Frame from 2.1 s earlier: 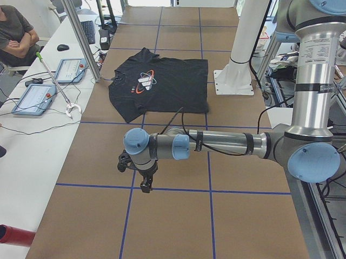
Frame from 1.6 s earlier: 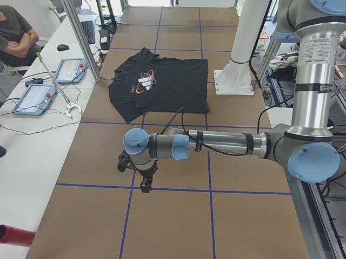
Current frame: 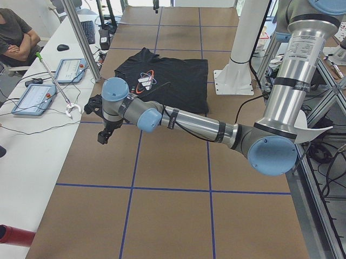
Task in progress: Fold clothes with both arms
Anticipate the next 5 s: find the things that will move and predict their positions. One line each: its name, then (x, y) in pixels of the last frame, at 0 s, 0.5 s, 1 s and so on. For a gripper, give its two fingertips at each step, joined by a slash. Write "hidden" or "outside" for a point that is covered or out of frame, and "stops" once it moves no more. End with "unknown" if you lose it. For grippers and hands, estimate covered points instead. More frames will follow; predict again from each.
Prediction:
robot's right gripper: (157, 14)/(155, 11) (152, 25)/(149, 21) (148, 35)/(146, 32) (144, 44)/(142, 40) (145, 50)/(143, 45) (146, 50)/(144, 47) (146, 50)/(145, 48) (145, 48)/(145, 48) (142, 44)/(142, 44) (140, 49)/(140, 49) (135, 61)/(135, 61)

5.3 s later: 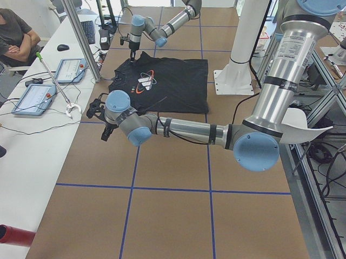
robot's right gripper: (132, 64)/(132, 64) (131, 68)/(131, 68) (130, 68)/(130, 64) (131, 58)/(132, 54) (137, 55)/(138, 51) (141, 59)/(142, 55) (142, 61)/(142, 57) (141, 61)/(141, 59) (142, 62)/(142, 60) stops

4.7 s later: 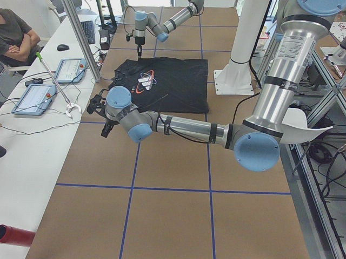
robot's left gripper: (107, 133)/(115, 118) (107, 134)/(115, 119) (107, 135)/(116, 120) (107, 134)/(116, 119) (111, 131)/(119, 116) (118, 123)/(123, 109) (123, 120)/(127, 107) (123, 119)/(126, 108) (123, 119)/(125, 109) (124, 120)/(126, 111) (125, 121)/(127, 112)
robot's right gripper: (140, 60)/(140, 60) (145, 65)/(145, 64) (150, 69)/(150, 68) (151, 69)/(150, 66) (146, 60)/(145, 57) (143, 53)/(144, 51) (141, 52)/(143, 49) (142, 53)/(143, 50) stops

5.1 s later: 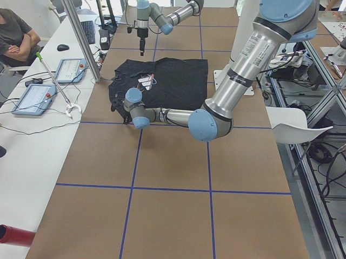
robot's left gripper: (125, 122)/(128, 113) (126, 122)/(128, 114) (127, 122)/(128, 115) (127, 121)/(128, 117) (127, 118)/(128, 118) (128, 111)/(128, 110) (135, 96)/(135, 96) (139, 85)/(139, 85) (138, 83)/(138, 83) (135, 81)/(135, 81) (135, 82)/(134, 76)

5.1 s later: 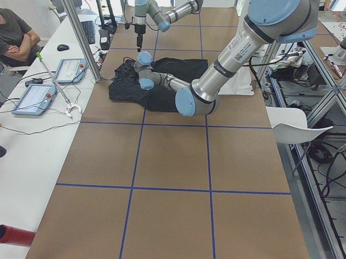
robot's left gripper: (135, 82)/(134, 73) (139, 80)/(138, 67) (150, 90)/(149, 77) (164, 106)/(161, 91) (179, 109)/(176, 95) (194, 108)/(190, 95) (202, 111)/(198, 99) (205, 112)/(201, 100) (206, 111)/(202, 101) (207, 111)/(202, 102) (208, 113)/(203, 103)
robot's right gripper: (139, 51)/(141, 48) (143, 47)/(145, 45) (155, 41)/(157, 39) (170, 39)/(172, 38) (177, 42)/(179, 40) (186, 44)/(187, 41) (188, 45)/(189, 42) stops

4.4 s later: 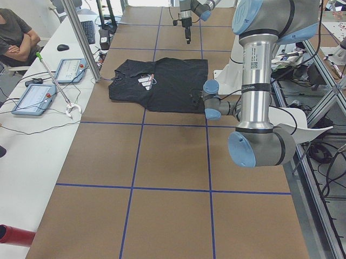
robot's left gripper: (207, 111)/(202, 101) (208, 113)/(203, 103) (208, 113)/(204, 104) (207, 106)/(207, 105) (207, 103)/(207, 103) stops
robot's right gripper: (189, 44)/(190, 42) (189, 44)/(190, 42) (189, 44)/(190, 42) (189, 44)/(190, 42) (190, 46)/(191, 44) (195, 54)/(196, 51) (201, 60)/(201, 56) (203, 62)/(203, 57) (204, 62)/(204, 57) stops

